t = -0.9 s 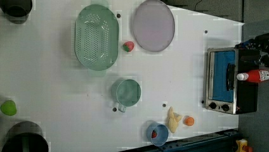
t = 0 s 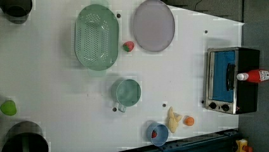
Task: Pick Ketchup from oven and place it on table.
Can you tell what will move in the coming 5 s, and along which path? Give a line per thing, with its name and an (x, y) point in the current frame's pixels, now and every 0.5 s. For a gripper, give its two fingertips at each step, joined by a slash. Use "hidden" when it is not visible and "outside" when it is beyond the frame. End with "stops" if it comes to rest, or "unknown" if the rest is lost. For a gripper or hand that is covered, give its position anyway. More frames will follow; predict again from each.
red ketchup bottle: (255, 76) (255, 76) (255, 76) (255, 76) (256, 79) (257, 78) (257, 77) (263, 69) (255, 57) (233, 59) (201, 73)
black robot gripper: outside outside outside (258, 67)/(258, 84) (256, 72)/(256, 87) (256, 71)/(256, 86) (257, 71)/(257, 85) outside (248, 40)/(261, 57) (229, 48)/(242, 63) (197, 63)/(211, 74)

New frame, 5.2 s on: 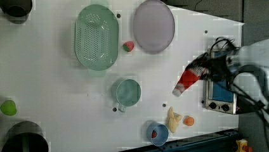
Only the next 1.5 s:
red ketchup bottle: (189, 78) (177, 77) (171, 83) (173, 86)
black robot gripper: (185, 69)/(199, 79) (174, 68)/(186, 78) (173, 74)/(184, 86) (188, 70)/(200, 84)

